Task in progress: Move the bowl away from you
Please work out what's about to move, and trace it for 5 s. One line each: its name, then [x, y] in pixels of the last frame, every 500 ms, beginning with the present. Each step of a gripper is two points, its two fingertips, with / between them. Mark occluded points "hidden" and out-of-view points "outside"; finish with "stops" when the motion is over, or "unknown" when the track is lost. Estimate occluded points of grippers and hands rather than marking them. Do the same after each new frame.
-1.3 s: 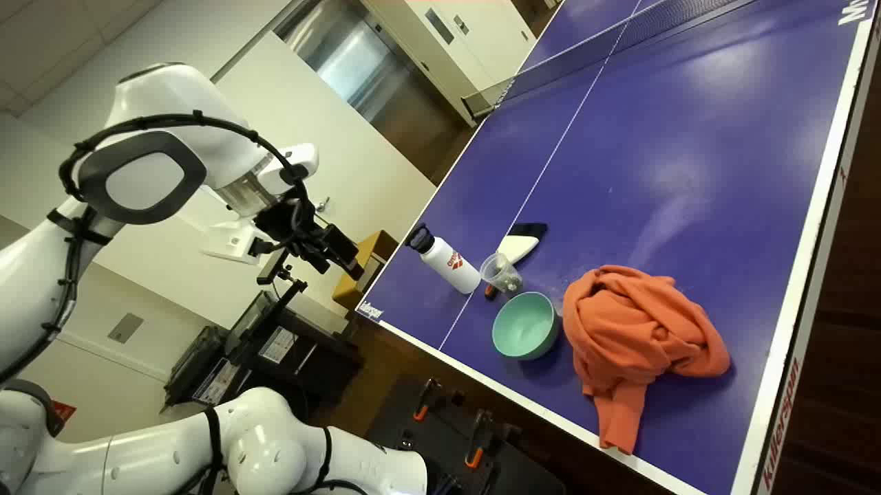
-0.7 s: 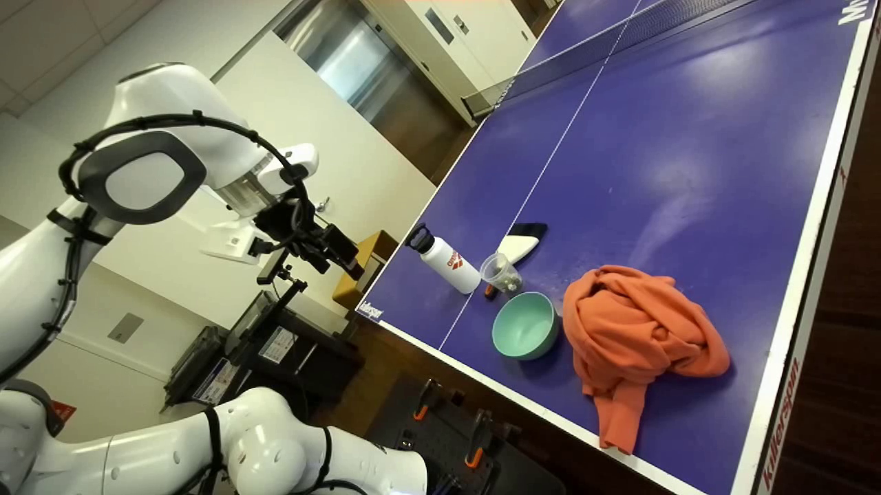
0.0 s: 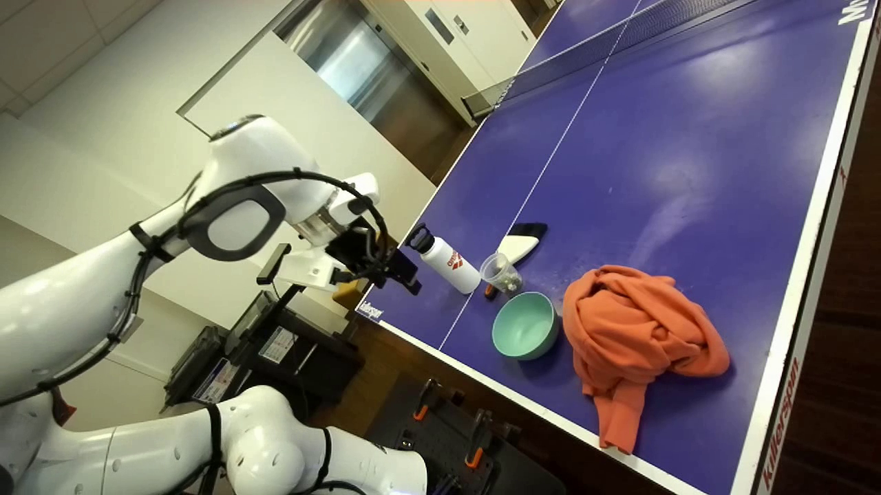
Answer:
green bowl: [526, 326] [526, 326] [526, 326] [526, 326] [526, 326] [525, 326] [516, 328] [505, 320] [506, 276] [517, 226] [540, 210]
gripper: [418, 288]/[385, 283] [464, 332]/[431, 324] [464, 334]/[433, 325] [496, 334]/[471, 318] [524, 366]/[503, 341] [521, 373]/[502, 347] [528, 367]/[520, 356] [527, 351]/[526, 349] [524, 302]/[522, 301] [532, 235]/[531, 234] [553, 222]/[552, 222]

